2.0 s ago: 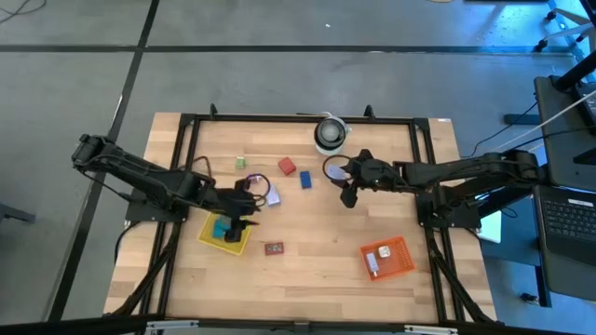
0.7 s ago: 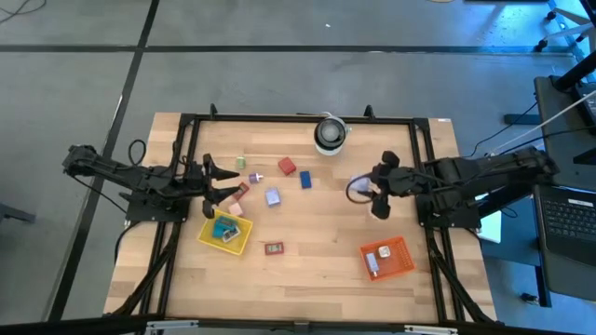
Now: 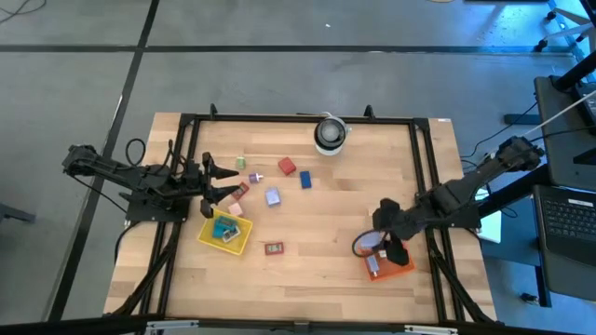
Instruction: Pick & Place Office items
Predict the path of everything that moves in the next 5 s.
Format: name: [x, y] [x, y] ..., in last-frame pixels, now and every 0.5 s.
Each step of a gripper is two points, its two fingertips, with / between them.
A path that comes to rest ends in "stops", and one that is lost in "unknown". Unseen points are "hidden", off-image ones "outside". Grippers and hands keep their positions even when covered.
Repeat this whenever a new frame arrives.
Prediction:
lavender rectangular box: [371, 240] [382, 254] [383, 259] [382, 261] stops
robot's left gripper: [240, 174]/[240, 187] [242, 177]/[242, 190] [247, 182]/[248, 194] [249, 184]/[249, 197] [249, 185]/[249, 197] [249, 188]/[249, 200] stops
robot's right gripper: [373, 249]/[372, 236] [389, 261]/[391, 248] [402, 265]/[406, 253] [399, 271]/[402, 258] [389, 270]/[393, 258] [390, 273]/[395, 261] [389, 274]/[396, 261] [392, 275]/[400, 261] [394, 274]/[399, 260] [385, 269]/[389, 258] [360, 240]/[363, 228]

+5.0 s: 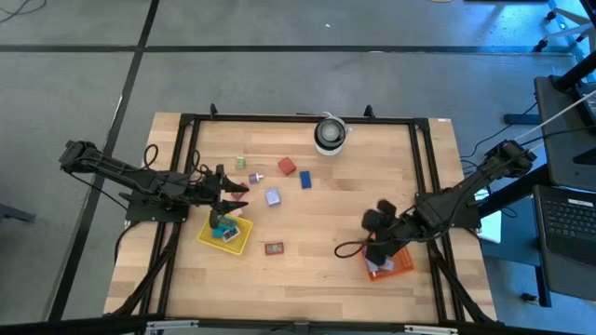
robot's left gripper: [249, 191]/[249, 203] [249, 192]/[248, 205] [250, 196]/[248, 209] [259, 210]/[257, 222] [265, 222]/[263, 234] [268, 234]/[266, 245] [266, 237]/[264, 249] [267, 233]/[266, 247] [271, 238]/[269, 252] stops
robot's right gripper: [360, 240]/[363, 228] [355, 196]/[363, 186] [369, 186]/[376, 176] [364, 185]/[367, 173] [362, 187]/[364, 175] [362, 186]/[364, 175] [362, 188]/[363, 176] stops

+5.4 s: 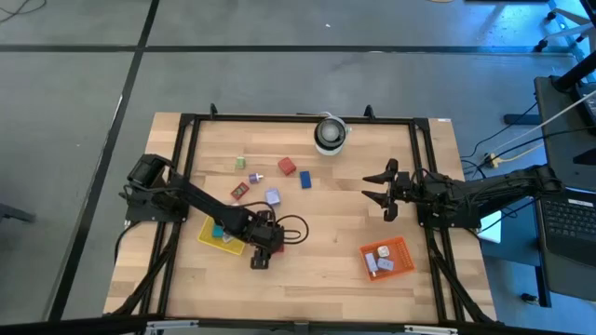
small red box with label: [275, 247] [275, 247] [277, 243] hidden hidden hidden hidden [226, 224] [226, 230] [226, 232] hidden
robot's left gripper: [274, 238]/[272, 252] [273, 240]/[272, 250] [273, 241]/[272, 250] [277, 225]/[275, 235] [258, 215]/[257, 225] [254, 200]/[255, 211] [233, 209]/[235, 218] [221, 222]/[223, 231] [219, 225]/[221, 235] stops

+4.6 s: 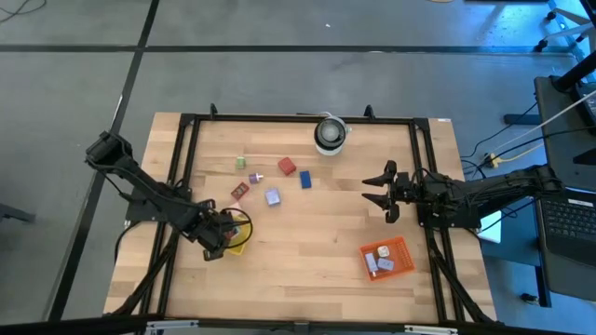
small purple cylinder with white tip: [255, 178] [255, 178] [255, 178] [255, 178] hidden hidden hidden hidden hidden hidden [264, 188]
robot's left gripper: [220, 227]/[221, 237] [219, 225]/[222, 238] [229, 223]/[231, 239] [235, 185]/[244, 198] [242, 178]/[246, 192] [247, 173]/[248, 187] [250, 172]/[251, 185] [251, 173]/[252, 186] [252, 176]/[252, 187] [253, 181]/[253, 188] [262, 191]/[262, 197]

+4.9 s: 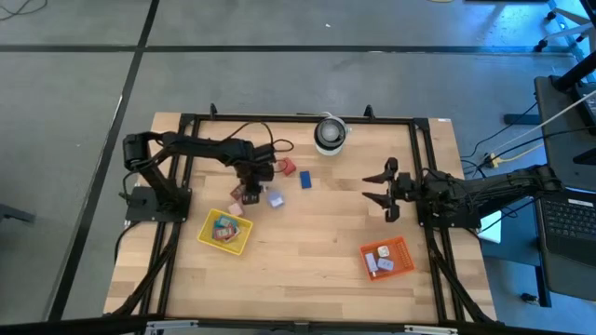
small purple cylinder with white tip: [261, 188] [274, 191] [280, 197] [280, 200] [281, 201] [283, 201] [283, 205] [284, 205] [284, 205] [286, 206] [306, 196]
robot's left gripper: [257, 189]/[258, 196] [272, 192]/[271, 198] [279, 203]/[275, 207] [280, 205]/[276, 208] [281, 205]/[277, 208] [284, 205]/[279, 207] [284, 210]/[278, 212] [285, 210]/[279, 212] [284, 210]/[278, 212] [286, 209]/[278, 212] [286, 197]/[276, 200]
robot's right gripper: [362, 193]/[362, 180] [356, 185]/[358, 171] [331, 180]/[333, 166] [298, 198]/[297, 179] [293, 208]/[290, 190] [289, 208]/[285, 189] [288, 209]/[284, 190] [285, 213]/[281, 196] [285, 212]/[282, 202] [286, 214]/[283, 205] [293, 198]/[290, 188]

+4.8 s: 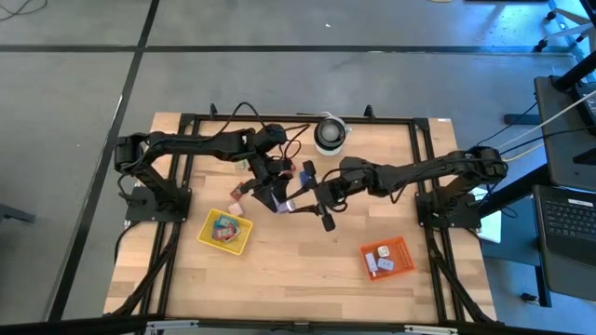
small purple cylinder with white tip: [289, 206] [332, 182] [376, 159] [384, 185] [385, 210] [386, 239] [391, 249] [396, 254] [398, 253] hidden hidden
robot's left gripper: [286, 208]/[276, 211] [282, 164]/[275, 175] [249, 151]/[247, 166] [237, 160]/[234, 174] [240, 164]/[238, 178] [240, 168]/[238, 183] [240, 171]/[237, 186] [240, 171]/[237, 186] [242, 173]/[238, 187] [247, 176]/[244, 190] [247, 177]/[244, 191]
robot's right gripper: [288, 210]/[285, 201] [316, 173]/[314, 162] [377, 158]/[376, 148] [386, 192]/[384, 184] [387, 215]/[385, 209] [388, 242]/[388, 236] [391, 257]/[393, 251] [396, 261]/[398, 254] [398, 260]/[401, 253] [397, 260]/[401, 252] [398, 260]/[403, 248]

